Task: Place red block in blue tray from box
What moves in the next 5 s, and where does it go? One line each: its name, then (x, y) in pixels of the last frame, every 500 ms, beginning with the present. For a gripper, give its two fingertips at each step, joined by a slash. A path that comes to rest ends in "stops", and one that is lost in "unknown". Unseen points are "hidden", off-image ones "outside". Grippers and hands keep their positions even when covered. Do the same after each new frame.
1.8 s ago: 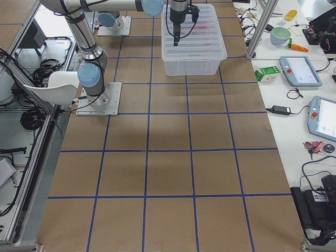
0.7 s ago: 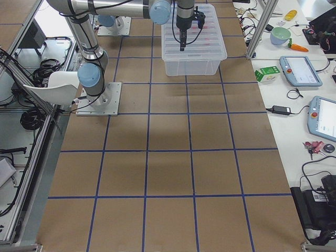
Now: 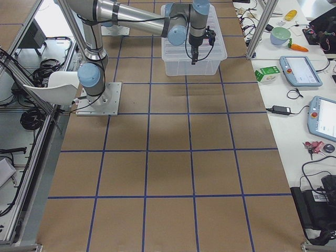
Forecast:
clear plastic box lid: (191, 29) (191, 29) (191, 30) (191, 32) (192, 36) (193, 40) (193, 44) (194, 46) (194, 49) stops
robot's right gripper: (192, 53)/(193, 64) (194, 57)/(194, 68) (193, 59)/(194, 70) (194, 62)/(195, 72) (195, 67)/(196, 77) (196, 72)/(197, 83) (197, 76)/(198, 87) (197, 81)/(199, 92) (198, 83)/(199, 94) stops

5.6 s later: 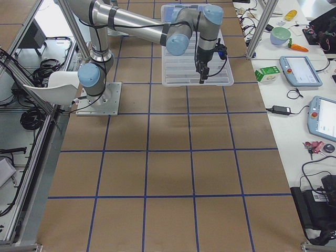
robot's left gripper: outside (178, 4)/(177, 11) (178, 11)/(177, 18) (178, 17)/(178, 24) (178, 21)/(177, 28) (177, 23)/(177, 30) (177, 27)/(177, 33) (177, 30)/(177, 33) (180, 26)/(179, 28) (180, 13)/(180, 15) outside/(181, 1)
robot's right gripper: (198, 73)/(201, 84) (194, 55)/(198, 65) (193, 50)/(197, 61) (194, 49)/(197, 60) (193, 49)/(197, 60) (194, 49)/(197, 60) (194, 49)/(197, 60) (194, 49)/(197, 60) (194, 49)/(197, 60) (194, 50)/(197, 61) (196, 61)/(199, 73)

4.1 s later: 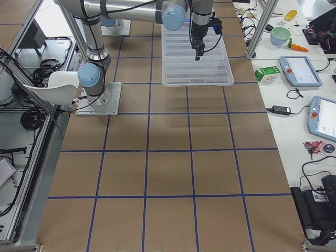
clear plastic box lid: (194, 51) (194, 51) (194, 51) (194, 51) (194, 51) (194, 50) (193, 48) (193, 46) (192, 41) (192, 36) (191, 32)
robot's left gripper: (180, 23)/(180, 26) (181, 8)/(180, 11) outside outside (180, 6)/(179, 8) (180, 10)/(179, 12) (181, 3)/(180, 8) outside outside outside outside
robot's right gripper: (194, 49)/(197, 60) (194, 51)/(198, 62) (198, 66)/(200, 78) (202, 81)/(204, 94) (200, 88)/(203, 101) (197, 89)/(199, 102) (196, 87)/(199, 100) (196, 81)/(200, 93) (196, 74)/(199, 86) (195, 67)/(199, 78) (194, 61)/(197, 72)

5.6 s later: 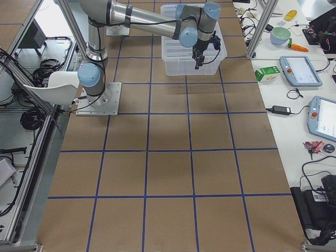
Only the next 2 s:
robot's right gripper: (194, 58)/(197, 69) (195, 49)/(197, 59) (187, 38)/(188, 49) (187, 36)/(187, 48) (187, 35)/(186, 46)

